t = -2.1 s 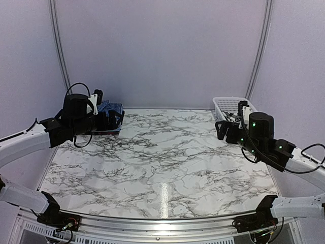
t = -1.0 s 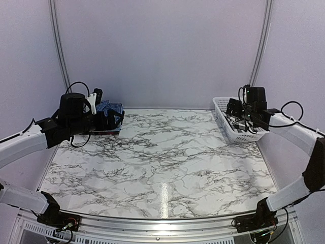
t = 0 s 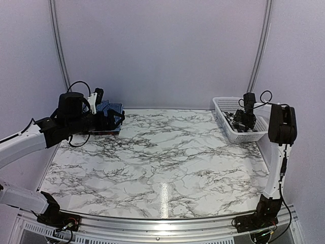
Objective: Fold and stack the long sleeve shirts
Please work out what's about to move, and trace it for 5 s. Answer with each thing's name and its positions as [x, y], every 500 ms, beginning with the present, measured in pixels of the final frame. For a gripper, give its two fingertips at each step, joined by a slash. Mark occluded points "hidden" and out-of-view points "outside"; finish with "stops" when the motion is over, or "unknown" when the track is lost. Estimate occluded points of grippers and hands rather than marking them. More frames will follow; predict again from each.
black and white plaid shirt: [238, 124] [239, 123] [235, 109] [227, 86] [184, 103] [164, 156] [165, 157] [166, 157] [165, 157] [163, 162] [163, 171]
robot's left gripper: [109, 119]/[124, 117] [109, 118]/[124, 116] [110, 117]/[125, 114] [110, 116]/[125, 114] [95, 117]/[113, 111] [87, 124]/[104, 115] [122, 149]/[140, 148] [140, 157]/[158, 161] [128, 165]/[128, 165] [112, 160]/[112, 160] [116, 151]/[116, 151]
robot's right gripper: [236, 120]/[248, 125] [240, 123]/[240, 123] [240, 89]/[240, 89] [219, 47]/[219, 47] [166, 56]/[167, 56] [132, 127]/[147, 117] [178, 132]/[191, 128] [185, 139]/[197, 136] [190, 141]/[191, 141] [200, 168]/[200, 168] [192, 171]/[206, 168]

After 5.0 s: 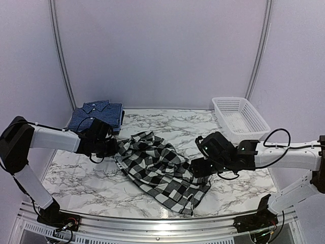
black and white plaid shirt: [162, 172] [164, 171] [167, 169] [181, 164] [183, 164] [183, 164] [183, 164] [176, 162] [168, 159] [165, 158] [165, 158]
robot's left gripper: [117, 150]/[117, 150] [121, 147]/[121, 147] [126, 144]/[126, 144] [137, 129]/[142, 127] [145, 148]/[153, 147] [153, 160]/[161, 159] [158, 159]/[158, 159] [110, 132]/[110, 132] [85, 132]/[85, 132] [89, 134]/[99, 131] [117, 170]/[125, 169]
robot's right gripper: [190, 169]/[205, 165] [169, 151]/[180, 147] [179, 150]/[179, 150] [211, 126]/[211, 126] [211, 127]/[211, 127] [210, 127]/[210, 127] [210, 127]/[210, 127] [216, 125]/[216, 125] [216, 123]/[216, 123] [205, 128]/[216, 124] [192, 155]/[203, 150]

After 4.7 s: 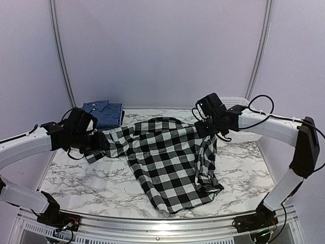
black and white plaid shirt: [165, 158] [165, 158] [164, 158] [161, 159] [158, 162] [158, 163] [162, 164] [163, 164] [164, 165] [157, 166] [153, 167]
robot's left gripper: [100, 148]/[110, 145] [131, 188]/[139, 190] [153, 196]/[158, 199] [146, 202]/[146, 202] [131, 204]/[136, 207] [128, 191]/[134, 193] [121, 199]/[128, 200] [129, 198]/[137, 199] [141, 200]/[141, 200] [125, 199]/[125, 199] [113, 199]/[113, 199]
robot's right gripper: [198, 130]/[210, 126] [197, 169]/[207, 165] [202, 170]/[213, 165] [203, 171]/[214, 167] [198, 185]/[208, 182] [196, 188]/[202, 186] [209, 177]/[211, 177] [209, 179]/[218, 177] [205, 185]/[217, 182] [212, 183]/[212, 183] [223, 171]/[230, 171]

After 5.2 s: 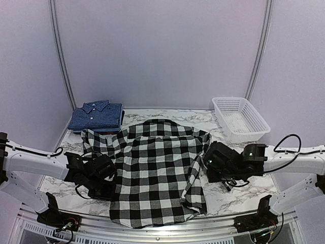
black and white plaid shirt: [151, 168] [151, 169] [151, 169] [153, 172] [155, 174] [157, 174] [158, 174] [162, 173] [164, 172] stops
robot's left gripper: [113, 199]/[113, 199] [112, 199]/[112, 199] [112, 199]/[112, 199] [106, 201]/[106, 201] [99, 199]/[106, 199] [90, 157]/[97, 155] [77, 148]/[82, 145] [79, 152]/[83, 149] [81, 156]/[85, 154] [83, 153]/[83, 153] [104, 117]/[104, 117]
robot's right gripper: [207, 173]/[216, 172] [175, 199]/[183, 196] [189, 200]/[189, 200] [217, 204]/[217, 204] [209, 196]/[220, 194] [181, 152]/[189, 152] [190, 159]/[197, 159] [201, 157]/[208, 158] [184, 149]/[192, 149] [179, 151]/[187, 151] [179, 146]/[188, 145]

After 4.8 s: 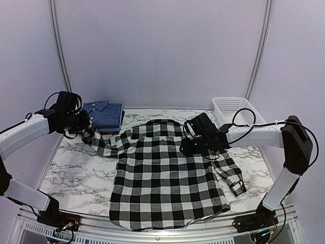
robot's left gripper: [88, 123]/[88, 123] [143, 135]/[143, 135] [153, 150]/[159, 148] [133, 142]/[139, 139] [131, 142]/[137, 140] [130, 141]/[135, 139] [119, 134]/[124, 132] [113, 133]/[118, 130] [112, 167]/[119, 165] [107, 205]/[113, 204] [108, 213]/[113, 213]
robot's right gripper: [180, 149]/[188, 149] [175, 144]/[185, 143] [166, 152]/[176, 150] [169, 154]/[181, 152] [167, 159]/[177, 159] [168, 157]/[169, 157] [167, 130]/[167, 130] [154, 81]/[154, 81] [162, 84]/[162, 84] stops

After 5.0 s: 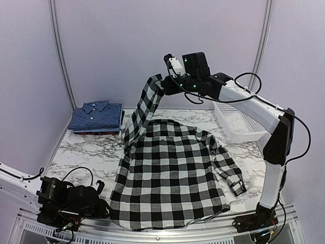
black and white plaid shirt: [169, 168] [169, 168] [174, 164] [183, 164] [187, 168] [187, 169] [187, 169] [188, 168] [186, 166] [180, 162] [178, 163]
robot's left gripper: [108, 213]/[113, 213] [113, 215]/[113, 215] [135, 207]/[135, 207] [165, 211]/[165, 211] [177, 217]/[177, 217] [179, 216]/[185, 219] [165, 156]/[171, 156] [156, 130]/[158, 130] [152, 130]/[153, 130] [150, 123]/[150, 123] [149, 114]/[151, 112]
robot's right gripper: [162, 85]/[162, 85] [164, 82]/[164, 82] [174, 75]/[174, 75] [198, 80]/[198, 80] [208, 90]/[208, 90] [208, 90]/[208, 90] [211, 90]/[211, 90] [213, 91]/[213, 91] [212, 96]/[212, 96] [200, 102]/[200, 102] [185, 110]/[185, 110]

